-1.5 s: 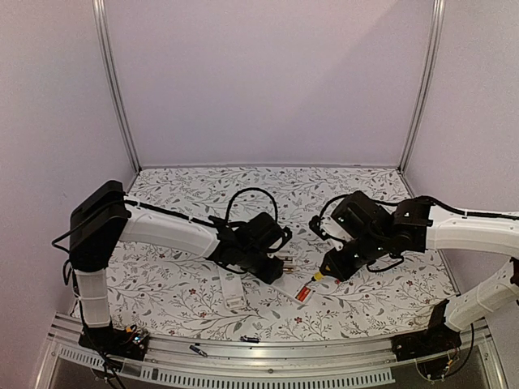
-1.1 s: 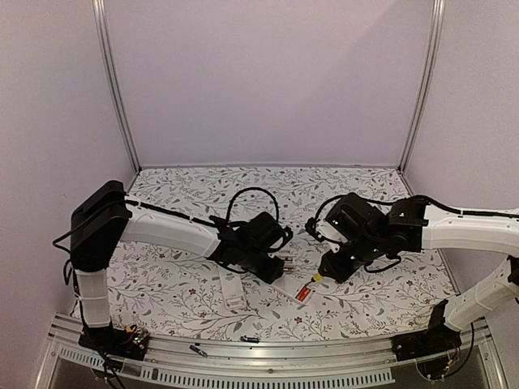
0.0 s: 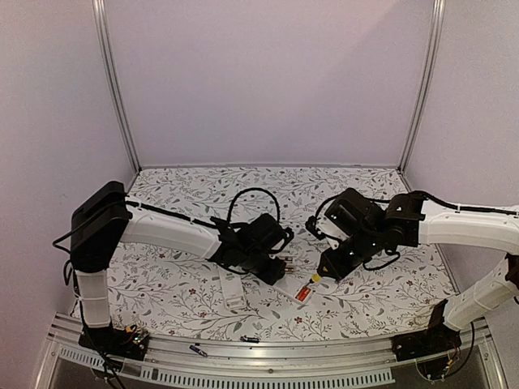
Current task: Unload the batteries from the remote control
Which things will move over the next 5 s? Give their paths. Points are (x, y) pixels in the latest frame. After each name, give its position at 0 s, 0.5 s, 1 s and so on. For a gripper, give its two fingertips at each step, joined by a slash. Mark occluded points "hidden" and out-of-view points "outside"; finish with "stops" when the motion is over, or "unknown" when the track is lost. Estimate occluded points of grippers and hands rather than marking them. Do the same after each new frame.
white remote with red batteries: (288, 286) (288, 286) (288, 286) (288, 286) (288, 286) (288, 286) (287, 283) (281, 272) (275, 261) (273, 257) (268, 254)
yellow-handled screwdriver: (317, 276) (322, 270) (328, 263) (322, 270) (315, 280) (312, 284) stops
robot's left gripper: (270, 269)/(282, 276) (263, 262)/(281, 269) (258, 256)/(275, 259) (253, 250)/(271, 251) (248, 253)/(265, 252) (247, 252)/(264, 251) (247, 252)/(264, 251) (245, 249)/(261, 246) (250, 251)/(264, 246) (255, 248)/(263, 243) (257, 244)/(260, 242)
robot's right gripper: (321, 271)/(325, 268) (336, 254)/(341, 253) (333, 258)/(339, 259) (325, 257)/(350, 260) (286, 286)/(307, 275) (288, 296)/(306, 282) (287, 297)/(300, 285) (283, 289)/(296, 277) (273, 274)/(287, 262) stops

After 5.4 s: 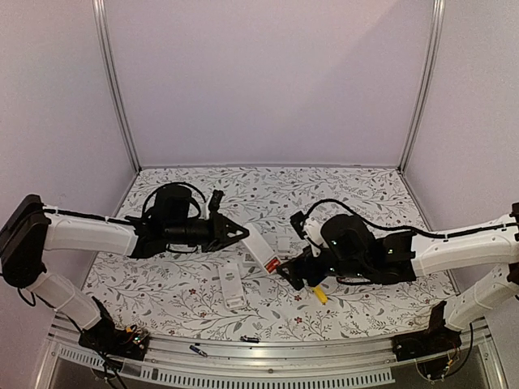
white remote with red batteries: (260, 247) (255, 237) (251, 230) (251, 231) (251, 232) stops
yellow-handled screwdriver: (312, 284) (312, 284) (312, 284) (312, 284) (312, 284) (313, 281) (311, 276) (296, 270) (288, 274) stops
robot's left gripper: (245, 234)/(247, 232) (237, 199)/(239, 199) (241, 212)/(243, 212) (241, 214)/(243, 214) stops
robot's right gripper: (277, 269)/(304, 251) (312, 273)/(339, 264) (322, 288)/(342, 283) (314, 289)/(331, 283) (310, 293)/(322, 288) (313, 293)/(320, 290) (313, 284)/(317, 282) (301, 284)/(305, 282) (291, 285)/(295, 282) stops

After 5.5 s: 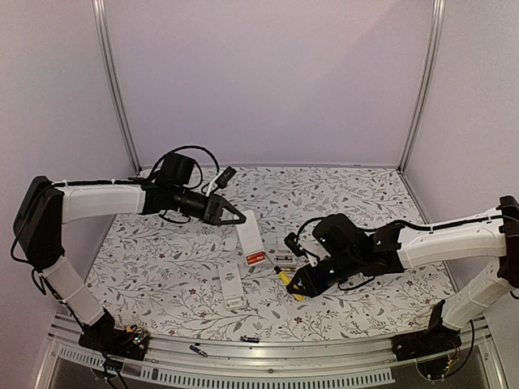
white remote with red batteries: (251, 237) (251, 239) (251, 239) (251, 239) (251, 240) (251, 243) (253, 248) (252, 247) (252, 243) stops
yellow-handled screwdriver: (285, 278) (285, 279) (287, 277) (287, 278) (286, 280) (283, 285) (278, 293) (278, 292) (280, 288) (276, 287) (269, 286)
robot's left gripper: (243, 220)/(245, 220) (246, 224)/(248, 224) (244, 222)/(246, 222) (244, 222)/(246, 222) (244, 223)/(246, 223) (244, 226)/(246, 226) (247, 231)/(248, 231) (246, 229)/(248, 229) (246, 227)/(248, 227) (245, 224)/(247, 224) (242, 225)/(244, 225)
robot's right gripper: (288, 290)/(292, 288) (284, 290)/(287, 288) (293, 288)/(296, 286) (293, 289)/(296, 287) (292, 289)/(295, 288) (288, 295)/(292, 294) (286, 304)/(289, 303) (288, 302)/(290, 301) (287, 297)/(290, 296) (275, 291)/(278, 290) (270, 295)/(274, 293)

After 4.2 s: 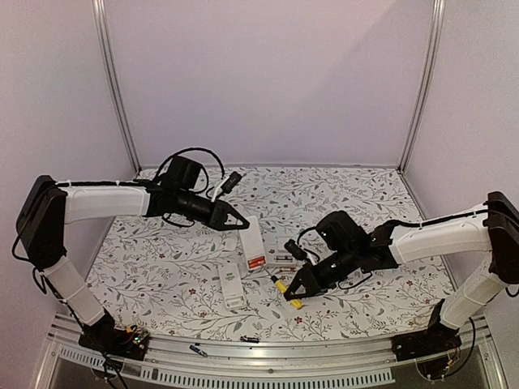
white remote with red batteries: (251, 242) (250, 242) (249, 242) (247, 240) (245, 237) (248, 244) (263, 271) (265, 280) (263, 286) stops
yellow-handled screwdriver: (281, 287) (274, 286) (267, 286) (271, 285) (280, 280) (288, 271) (307, 238) (307, 238) (306, 238) (302, 239) (284, 244)
robot's left gripper: (246, 225)/(248, 226) (244, 223)/(246, 223) (242, 225)/(244, 225) (239, 223)/(242, 223) (237, 221)/(239, 221) (236, 223)/(239, 223) (260, 255)/(261, 255) (263, 266)/(265, 266) (253, 270)/(260, 271) (243, 260)/(258, 264) (243, 210)/(256, 218)
robot's right gripper: (286, 296)/(290, 296) (272, 295)/(276, 293) (270, 296)/(274, 294) (267, 294)/(271, 293) (281, 287)/(286, 285) (289, 287)/(294, 285) (308, 250)/(313, 250) (308, 251)/(313, 250) (306, 250)/(311, 249) (305, 250)/(310, 249) (289, 258)/(291, 257)

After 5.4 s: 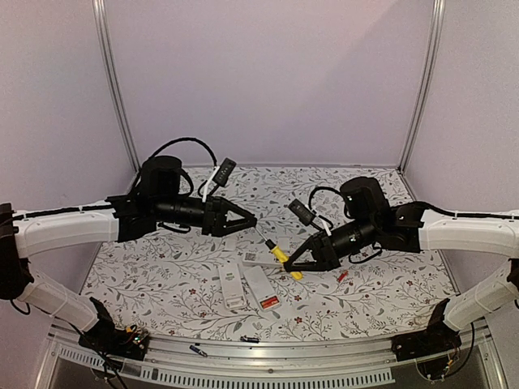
yellow-handled screwdriver: (277, 252) (277, 247) (276, 243) (274, 233) (271, 216) (271, 209) (273, 208) (286, 202) (297, 211) (307, 262) (310, 282)
robot's left gripper: (252, 218)/(256, 222) (257, 226)/(258, 227) (258, 227)/(258, 227) (243, 202)/(243, 202) (237, 192)/(237, 192) (238, 191)/(238, 191) (241, 193)/(241, 193) (235, 208)/(247, 205) (229, 239)/(248, 237) (242, 255)/(260, 259) (244, 261)/(263, 267)
robot's right gripper: (286, 267)/(287, 265) (285, 268)/(285, 266) (283, 265)/(286, 259) (298, 226)/(305, 223) (284, 219)/(285, 218) (279, 216)/(279, 216) (279, 213)/(280, 213) (293, 199)/(296, 200) (300, 211)/(304, 211) (313, 262)/(317, 261) (314, 284)/(318, 283)

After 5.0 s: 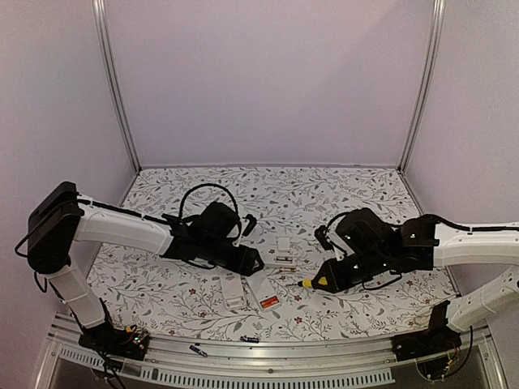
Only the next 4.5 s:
yellow-handled screwdriver: (311, 284) (306, 287) (301, 290) (298, 292) (296, 292) (296, 294) (297, 296) (299, 297) (303, 299) (306, 301)
robot's left gripper: (244, 261)/(263, 267) (246, 267)/(266, 277) (247, 268)/(268, 282) (245, 267)/(267, 283) (245, 267)/(267, 283) (246, 268)/(267, 283) (247, 270)/(268, 283) stops
robot's right gripper: (313, 285)/(318, 284) (306, 295)/(311, 293) (303, 294)/(308, 293) (302, 295)/(306, 293) (301, 293)/(306, 291) (298, 294)/(303, 292) (299, 299)/(304, 298) (303, 298)/(307, 299) (306, 293)/(310, 293) (310, 303)/(315, 302)

